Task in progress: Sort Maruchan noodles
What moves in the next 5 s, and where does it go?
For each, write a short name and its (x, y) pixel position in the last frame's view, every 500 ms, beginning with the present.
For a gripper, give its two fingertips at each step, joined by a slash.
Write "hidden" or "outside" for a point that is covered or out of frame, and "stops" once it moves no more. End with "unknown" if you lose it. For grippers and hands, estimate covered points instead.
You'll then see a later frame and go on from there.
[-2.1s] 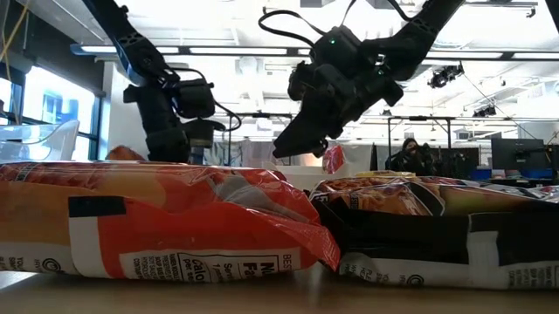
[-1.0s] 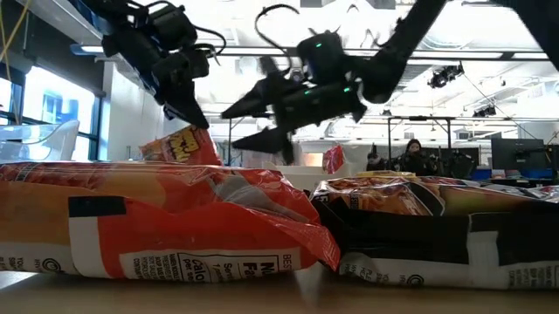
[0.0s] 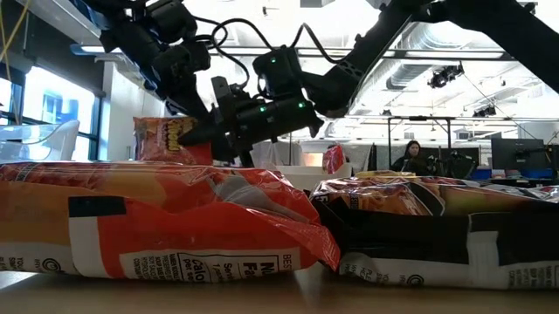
red-orange noodle packet: (173, 149) (182, 135) (244, 114) (304, 123) (327, 154) (325, 166) (321, 169) (316, 169) (316, 169) (318, 164) (327, 160)
robot's left gripper: (210, 121)/(210, 121) (204, 98)/(205, 94) (187, 71)/(189, 65) (186, 70)/(186, 65) (186, 73)/(186, 68) (186, 74)/(186, 69) (186, 74)/(186, 69) stops
robot's right gripper: (180, 141)/(185, 150) (182, 134)/(184, 139) (249, 109)/(252, 113) (314, 110)/(319, 111) (324, 145)/(329, 145) (324, 159)/(329, 159) (314, 157)/(330, 156) (311, 157)/(321, 157) (316, 158)/(322, 158) (319, 156)/(320, 156) (328, 145)/(328, 145)

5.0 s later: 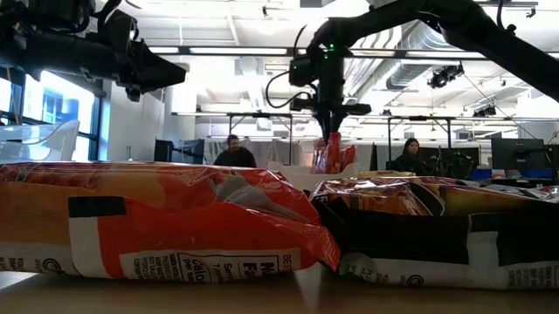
robot's left gripper: (185, 78)/(186, 73) (185, 78)/(186, 73) (185, 78)/(186, 73) (185, 81)/(185, 76) (185, 81)/(185, 76) (185, 82)/(186, 78) (187, 90)/(188, 85) stops
robot's right gripper: (328, 145)/(328, 145) (333, 150)/(333, 150) (323, 149)/(333, 149) (337, 109)/(343, 109) (338, 110)/(338, 110) (388, 148)/(390, 149) (383, 168)/(392, 160) (374, 189)/(379, 175) (381, 191)/(382, 186) (380, 194)/(380, 194) (381, 177)/(381, 178)

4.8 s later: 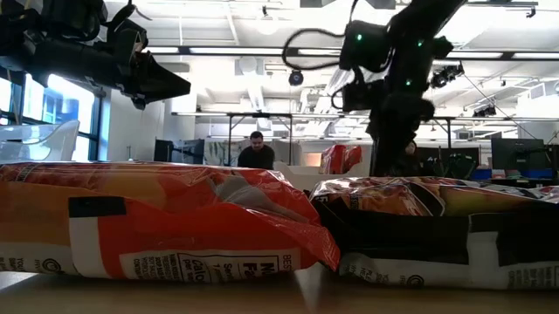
yellow noodle packet: hidden hidden hidden hidden (326, 165) (308, 152) (339, 186) (355, 184) (366, 184) (352, 184) (346, 181)
robot's left gripper: (190, 90)/(191, 86) (191, 90)/(191, 85) (192, 79)/(191, 74) (193, 80)/(192, 76) (225, 84)/(219, 76) (267, 108)/(258, 105) (268, 158)/(257, 166) (298, 189)/(283, 209) (315, 195)/(314, 196) (319, 175)/(319, 175) (324, 167)/(324, 167)
robot's right gripper: (376, 178)/(376, 178) (378, 160)/(378, 155) (386, 202)/(384, 189) (371, 194)/(371, 194) (323, 137)/(323, 137) (302, 112)/(302, 112) (300, 109)/(300, 109) (337, 88)/(337, 88) (370, 104)/(366, 106) (419, 179)/(392, 165) (393, 214)/(374, 186)

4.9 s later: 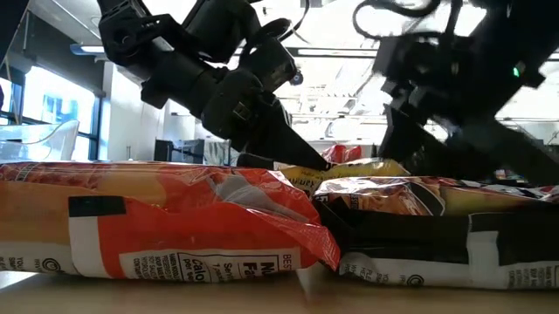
yellow noodle packet: (345, 181) (352, 181) (359, 181) (355, 182) (350, 185) (345, 187) (345, 187) (354, 189) (359, 167) (357, 162) (356, 158)
robot's left gripper: (324, 166)/(324, 166) (327, 160)/(327, 160) (300, 115)/(297, 113) (288, 152)/(278, 162) (301, 141)/(293, 155) (311, 162)/(304, 170) (313, 168)/(313, 175) (329, 189)/(329, 192) (336, 143)/(336, 143) (348, 128)/(348, 128) (349, 124)/(349, 124)
robot's right gripper: (392, 204)/(373, 177) (380, 203)/(371, 186) (369, 187)/(369, 187) (351, 179)/(351, 179) (340, 141)/(340, 141) (339, 149)/(339, 149) (341, 152)/(340, 151) (353, 160)/(350, 157) (361, 137)/(360, 134) (365, 151)/(363, 134) (368, 154)/(363, 136)

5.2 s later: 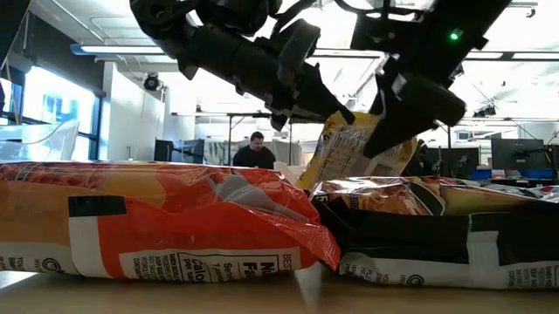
yellow noodle packet: (356, 157) (353, 137) (348, 125) (323, 112) (306, 99) (289, 87) (282, 80) (277, 72) (267, 72) (227, 53) hidden
robot's left gripper: (352, 120)/(352, 120) (348, 98)/(348, 98) (312, 93)/(313, 89) (266, 74)/(265, 64) (261, 75)/(263, 62) (276, 81)/(276, 65) (279, 75)/(277, 65) (272, 68)/(270, 64) (261, 63)/(259, 58) (227, 55)/(223, 49) outside
robot's right gripper: (365, 153)/(363, 133) (363, 154)/(361, 141) (354, 128)/(353, 122) (327, 112)/(331, 110) (293, 90)/(297, 91) (290, 86)/(293, 88) (288, 81)/(291, 83) (286, 78)/(291, 80) (290, 84)/(296, 88) (327, 94)/(333, 95) (354, 117)/(354, 116)

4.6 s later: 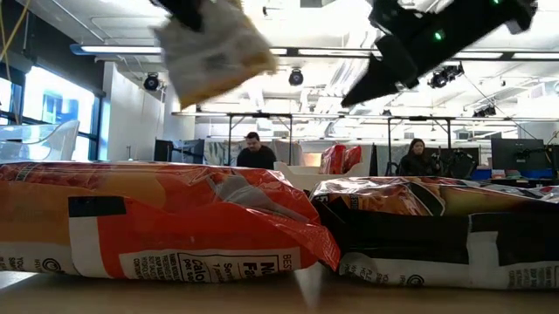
black noodle packet: (441, 233) (441, 233) (441, 233) (441, 233) (441, 233) (441, 233) (441, 233) (441, 233) (441, 233) (441, 233) (452, 222)
clear plastic bin: (35, 154) (35, 154) (33, 153) (25, 152) (20, 152) stops
robot's left gripper: (207, 41)/(201, 34) outside outside outside outside outside outside (221, 55)/(219, 52) (304, 123)/(299, 105) (343, 171)/(340, 155) (342, 209)/(333, 201)
robot's right gripper: (340, 102)/(345, 102) (353, 116)/(354, 116) (353, 117)/(353, 117) (352, 117)/(352, 117) (353, 117)/(353, 117) (353, 118)/(353, 118) (352, 121)/(352, 121) (351, 121)/(351, 121) (355, 127)/(355, 127) stops

